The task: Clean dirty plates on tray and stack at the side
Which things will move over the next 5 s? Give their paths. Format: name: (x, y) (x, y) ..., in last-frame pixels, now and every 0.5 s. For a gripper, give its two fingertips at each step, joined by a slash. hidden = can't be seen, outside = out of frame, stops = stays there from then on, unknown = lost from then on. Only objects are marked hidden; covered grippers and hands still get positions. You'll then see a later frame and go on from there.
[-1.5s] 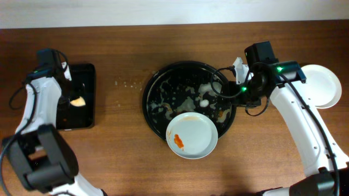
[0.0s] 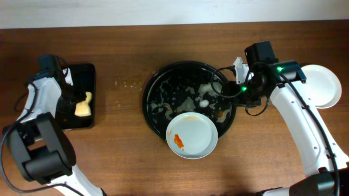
white plate with sauce stain: (192, 136) (192, 136) (192, 136) (192, 136) (192, 136) (192, 135) (192, 135) (190, 132) (189, 127) (191, 119) (193, 111)
yellow sponge: (83, 105) (82, 104) (81, 104) (78, 100) (70, 85) (71, 85) (72, 85) (72, 85) (82, 84) (106, 83) (130, 81)
robot's left gripper: (76, 102)/(84, 99) (84, 103)/(84, 103) (76, 95)/(76, 95) (82, 104)/(82, 104) (68, 85)/(68, 85) (69, 84)/(69, 84) (69, 84)/(69, 84) (70, 84)/(70, 84) (71, 84)/(71, 84) (74, 84)/(74, 84) (125, 79)/(125, 79)
robot's right gripper: (219, 101)/(232, 102) (218, 100)/(231, 101) (218, 100)/(232, 101) (218, 100)/(232, 101) (220, 113)/(233, 114) (210, 148)/(218, 150) (213, 132)/(214, 133) (213, 121)/(221, 122) (209, 125)/(209, 125) (215, 108)/(216, 108) (216, 109)/(216, 109)

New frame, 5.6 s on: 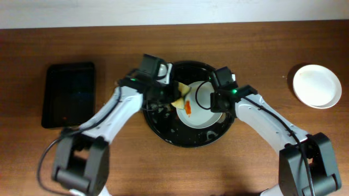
white plate with sauce stain: (200, 105) (201, 106) (202, 106) (204, 107) (206, 103) stops
yellow sponge: (181, 96) (196, 108) (188, 110) (176, 97) (194, 103) (197, 109) (197, 108) (196, 105) (196, 108) (191, 105) (201, 113)
robot's left gripper: (181, 96)/(181, 96) (197, 108)/(197, 108) (189, 110)/(189, 110) (177, 96)/(177, 96) (196, 103)/(196, 103) (202, 110)/(202, 110) (190, 106)/(190, 106) (185, 94)/(185, 94) (200, 110)/(200, 110) (187, 100)/(187, 100) (204, 113)/(204, 113)
robot's right gripper: (223, 103)/(223, 103) (224, 104)/(225, 104) (225, 105)/(226, 105) (229, 105)/(229, 105) (231, 97)/(231, 97) stops

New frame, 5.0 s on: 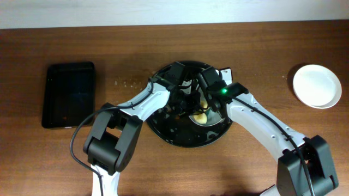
yellow sponge: (201, 113) (194, 110) (191, 101) (199, 111) (193, 110) (189, 105) (190, 107) (191, 109) (191, 108) (192, 106) (193, 104)
robot's left gripper: (204, 113)/(204, 113) (195, 109)/(195, 109) (195, 103)/(195, 103) (205, 115)/(205, 115) (191, 107)/(191, 107) (196, 108)/(196, 108) (208, 118)/(208, 118) (193, 112)/(193, 112) (199, 111)/(199, 111) (207, 117)/(207, 117) (196, 104)/(196, 104)

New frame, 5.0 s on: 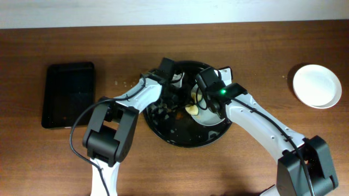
white plate with sauce stain: (208, 103) (216, 99) (216, 93) (212, 92) (210, 93) (210, 94) (210, 94) (210, 94) (210, 94) (209, 94) (216, 89)
yellow sponge: (193, 104) (176, 81) (170, 83) (177, 88) (182, 93) (188, 97) (188, 101) (186, 104) (186, 106) (181, 99) (171, 87)
robot's left gripper: (196, 104)/(196, 104) (179, 80)/(180, 80) (170, 84)/(171, 84) (177, 88)/(178, 88) (194, 97)/(194, 97) (197, 102)/(197, 102) (186, 98)/(186, 98) (185, 97)/(185, 97) (190, 107)/(190, 107) (183, 94)/(183, 94) (169, 84)/(170, 84)
robot's right gripper: (232, 96)/(232, 96) (237, 89)/(237, 89) (228, 81)/(229, 81) (227, 82)/(227, 82) (221, 87)/(221, 87) (218, 87)/(218, 87) (217, 89)/(217, 89) (218, 88)/(218, 88) (219, 85)/(219, 85) (218, 87)/(218, 87) (229, 82)/(230, 82)

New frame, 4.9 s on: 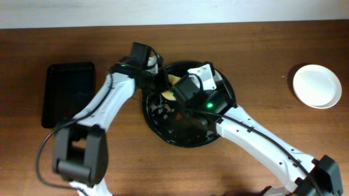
white plate with sauce stain: (210, 93) (242, 73) (323, 76) (318, 82) stops
yellow sponge: (171, 88) (170, 85) (170, 85) (173, 87) (147, 91) (101, 96) (74, 100) (76, 101) (78, 103) stops
robot's left gripper: (171, 88)/(172, 87) (169, 85)/(170, 85) (169, 85)/(170, 85) (170, 86)/(171, 85) (174, 89)/(175, 89) (102, 87)/(104, 86) (69, 104)/(80, 99) (73, 106)/(73, 106) (82, 97)/(88, 95) (62, 80)/(92, 75) (69, 90)/(102, 87)
robot's right gripper: (224, 84)/(224, 84) (273, 69)/(273, 69) outside (343, 95)/(343, 95) (333, 73)/(339, 85) (243, 78)/(265, 85) (222, 89)/(246, 90) (223, 90)/(247, 92) (223, 90)/(247, 92) (223, 89)/(249, 84) (221, 100)/(247, 92)

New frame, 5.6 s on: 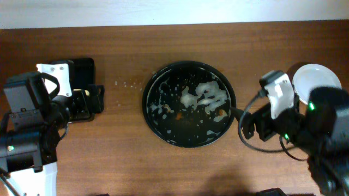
robot's left gripper: (69, 90)/(102, 87) (69, 90)/(102, 87) (69, 91)/(102, 88) (69, 91)/(102, 88) (74, 90)/(107, 89) (71, 102)/(106, 102) (72, 124)/(105, 120) (78, 127)/(108, 123) stops
robot's right gripper: (233, 108)/(262, 88) (238, 135)/(267, 123) (236, 130)/(263, 121) (237, 125)/(264, 117) stops

